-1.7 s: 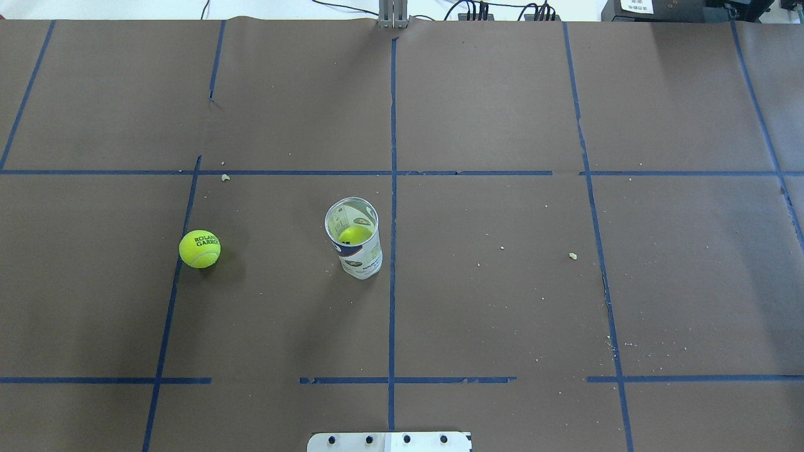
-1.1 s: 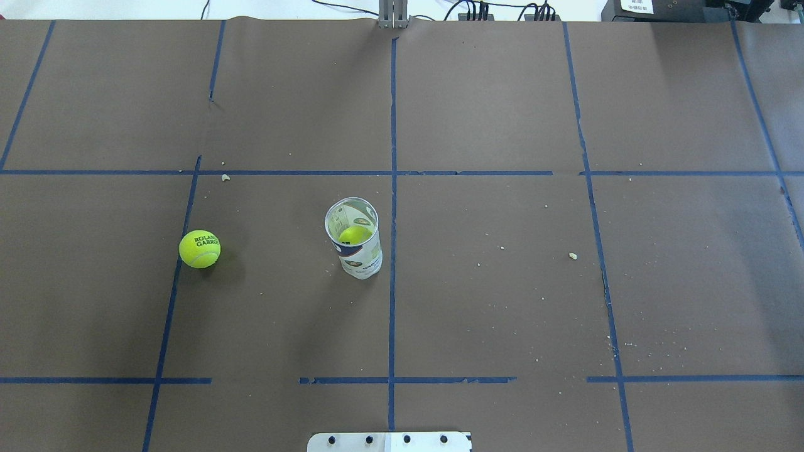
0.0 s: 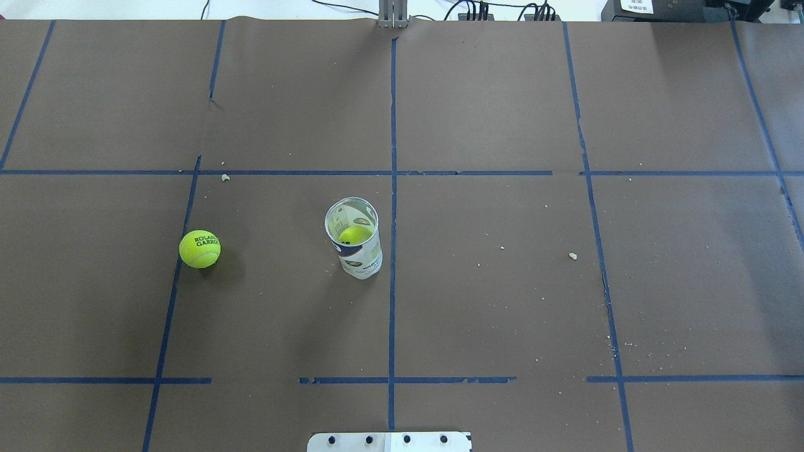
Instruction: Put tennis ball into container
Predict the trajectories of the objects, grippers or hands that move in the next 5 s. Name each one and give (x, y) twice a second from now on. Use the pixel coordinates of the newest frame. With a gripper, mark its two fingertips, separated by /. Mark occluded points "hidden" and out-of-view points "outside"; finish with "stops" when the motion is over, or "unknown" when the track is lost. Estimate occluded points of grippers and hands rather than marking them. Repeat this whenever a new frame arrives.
yellow tennis ball: (200, 249) (200, 249) (200, 249) (200, 249) (200, 249) (200, 249) (200, 249) (201, 238) (203, 222) (223, 201) (279, 180)
black robot gripper: outside outside outside outside (128, 208)/(183, 201) (155, 234)/(209, 226) (172, 250)/(222, 242) (177, 242)/(224, 234) (180, 227)/(225, 219) (201, 207)/(247, 199) (254, 190)/(304, 181)

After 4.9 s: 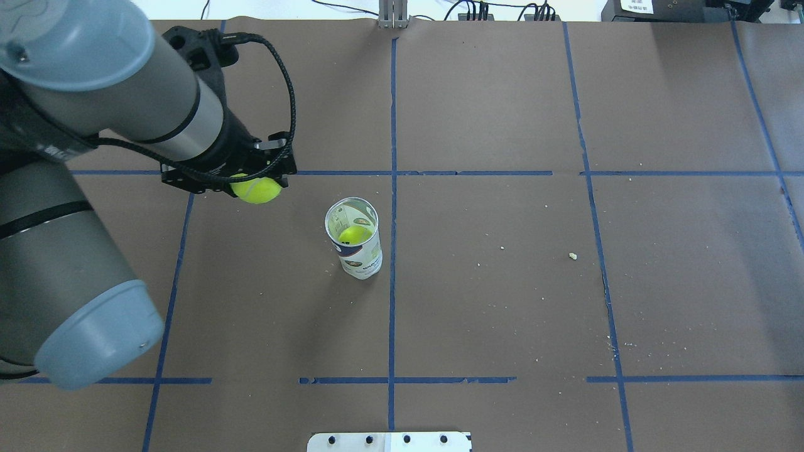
yellow tennis ball: (256, 180) (326, 185) (346, 213) (353, 227) stops
black robot gripper: (231, 188)/(281, 180) (304, 199)/(351, 188) (317, 223)/(370, 210) (309, 226)/(379, 211) (296, 220)/(367, 208) (183, 151)/(250, 153) outside outside outside outside outside

